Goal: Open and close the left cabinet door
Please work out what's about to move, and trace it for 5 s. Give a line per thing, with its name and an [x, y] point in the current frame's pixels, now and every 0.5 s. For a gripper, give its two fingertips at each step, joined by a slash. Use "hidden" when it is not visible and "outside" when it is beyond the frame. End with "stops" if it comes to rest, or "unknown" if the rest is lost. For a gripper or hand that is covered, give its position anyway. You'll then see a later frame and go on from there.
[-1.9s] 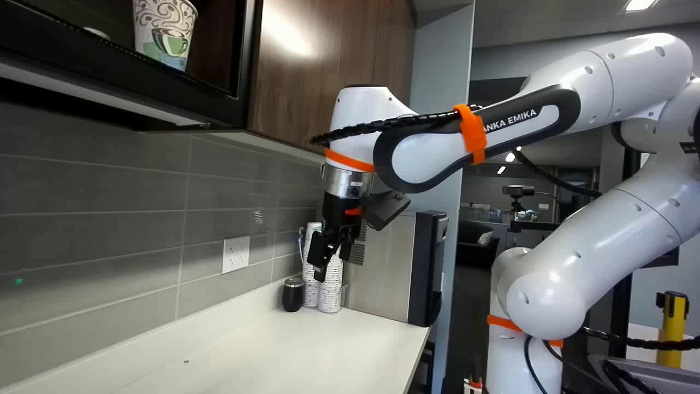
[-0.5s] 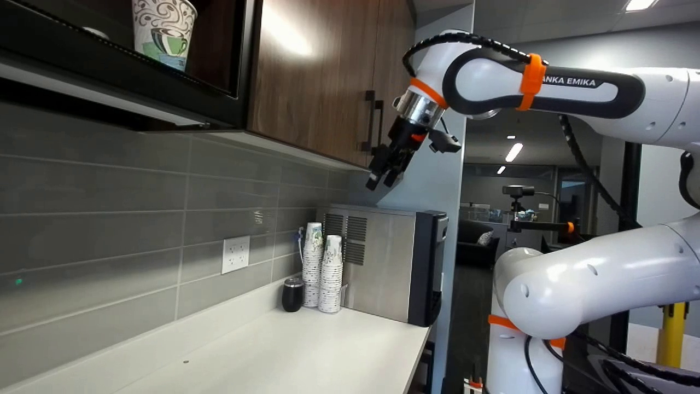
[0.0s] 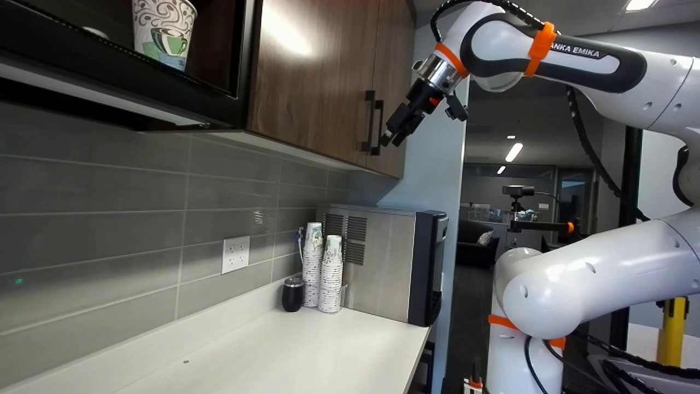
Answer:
brown wooden cabinet door: [315, 73] [315, 73] [315, 73] [315, 73] [315, 73] [315, 73] [315, 73] [315, 73] [316, 73] [323, 73] [330, 73]
gripper: [394, 146]/[382, 146] [405, 122]/[395, 120] [405, 113]/[395, 110] [401, 120]/[393, 118] [391, 123]/[384, 121] [376, 123]/[369, 120] [370, 128]/[365, 125] [369, 129]/[367, 129] [370, 129]/[369, 128] [384, 129]/[383, 128] [398, 128]/[396, 127]

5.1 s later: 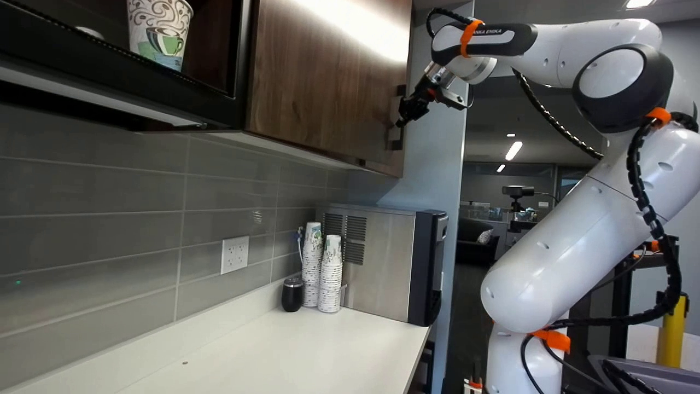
brown wooden cabinet door: [331, 73] [340, 73] [348, 73] [356, 73] [361, 73] [365, 72] [369, 72] [370, 72] [369, 72] [365, 73] [360, 73]
gripper: [401, 127]/[399, 127] [415, 126]/[412, 126] [428, 124]/[425, 125] [437, 131]/[435, 132] [445, 133]/[443, 134] [452, 136]/[450, 136] [456, 135]/[454, 135] [457, 134]/[455, 135] [458, 134]/[456, 135] [456, 135]/[454, 136] [446, 137]/[444, 137]

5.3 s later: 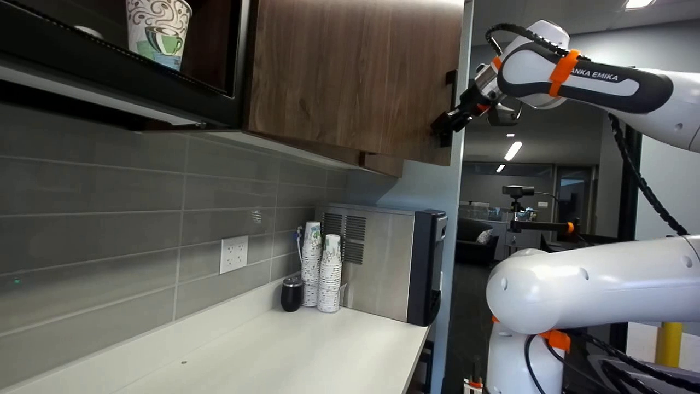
brown wooden cabinet door: [358, 73] [349, 73] [341, 73] [333, 73] [325, 73] [318, 73] stops
gripper: [436, 138]/[433, 139] [420, 139]/[418, 139] [406, 140]/[403, 140] [393, 141]/[391, 140] [379, 141]/[377, 141] [366, 140]/[365, 140] [361, 140]/[358, 140] [371, 123]/[361, 121] [382, 90]/[370, 84] [395, 99]/[384, 90] [383, 125]/[371, 116]

